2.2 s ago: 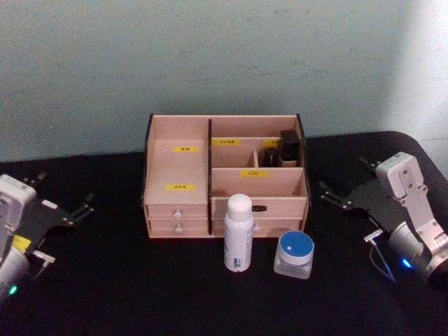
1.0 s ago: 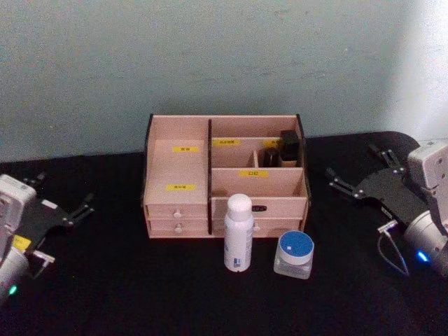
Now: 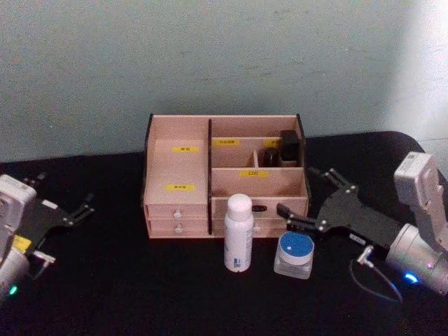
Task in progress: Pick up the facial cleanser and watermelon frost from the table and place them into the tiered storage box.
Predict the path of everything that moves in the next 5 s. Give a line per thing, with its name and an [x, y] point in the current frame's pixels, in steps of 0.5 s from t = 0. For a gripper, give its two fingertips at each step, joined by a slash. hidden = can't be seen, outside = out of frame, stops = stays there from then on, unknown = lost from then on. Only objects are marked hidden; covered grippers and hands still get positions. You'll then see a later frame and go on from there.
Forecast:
white cleanser bottle: [239, 233] [239, 233] [239, 233] [239, 233] [239, 233] [238, 233] [238, 233] [238, 228] [237, 221] [234, 170] [235, 131]
robot's right gripper: [280, 208]/[310, 173] [258, 238]/[283, 202] [245, 242]/[270, 208] [231, 240]/[255, 207] [222, 243]/[246, 210] [222, 242]/[246, 210] [224, 238]/[243, 213] [227, 235]/[241, 215] [226, 229]/[239, 208] [222, 169]/[238, 150] [223, 130]/[242, 113]

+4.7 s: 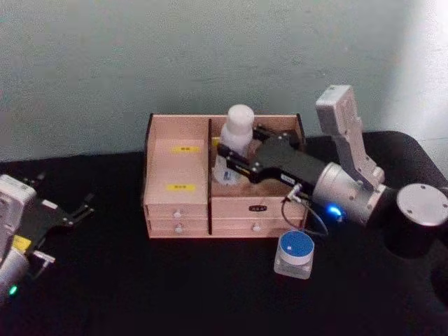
white cleanser bottle: [233, 146] [237, 127] [241, 131] [240, 143] [239, 148] stops
robot's right gripper: [222, 146]/[240, 128] [225, 126]/[244, 110] [229, 131]/[247, 117] [228, 144]/[246, 130] [229, 149]/[247, 135] [229, 149]/[247, 135] [226, 151]/[249, 133] [223, 154]/[253, 131] [230, 139]/[262, 116] [253, 151]/[285, 124] [282, 197]/[310, 166]

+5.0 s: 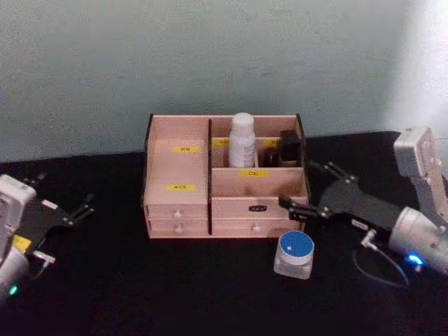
clear jar with blue lid: [294, 255] [294, 255] [294, 255] [294, 255] [294, 255] [294, 255] [294, 255] [294, 255] [294, 255] [292, 255] [279, 244]
robot's right gripper: [282, 197]/[310, 166] [290, 237]/[317, 206] [288, 249]/[313, 220] [285, 252]/[311, 224] [285, 257]/[310, 229] [283, 260]/[308, 232] [283, 260]/[307, 232] [283, 260]/[308, 232] [286, 255]/[303, 235] [286, 256]/[303, 236] [275, 248]/[291, 226]

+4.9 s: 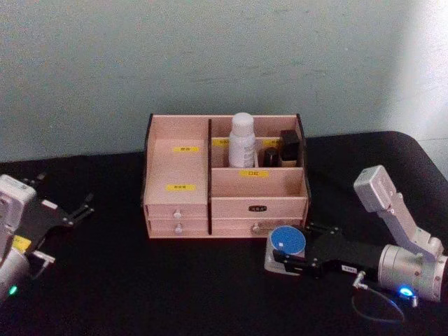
clear jar with blue lid: [285, 251] [253, 220] [223, 193] [193, 168] [186, 156] [183, 161] [181, 163] [181, 164] stops
robot's right gripper: [277, 252]/[293, 230] [251, 227]/[266, 202] [211, 193]/[226, 167] [185, 171]/[201, 148] [176, 157]/[195, 137] [173, 159]/[191, 140] [171, 163]/[189, 145] [171, 163]/[189, 145] [168, 166]/[192, 142] [168, 164]/[193, 136] [196, 184]/[218, 148]

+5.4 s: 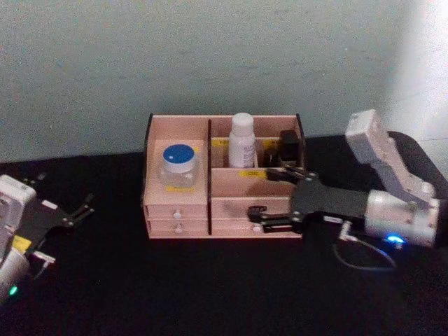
robot's right gripper: [249, 213]/[268, 173] [319, 166]/[352, 140] [356, 155]/[398, 138] [345, 172]/[385, 155] stops

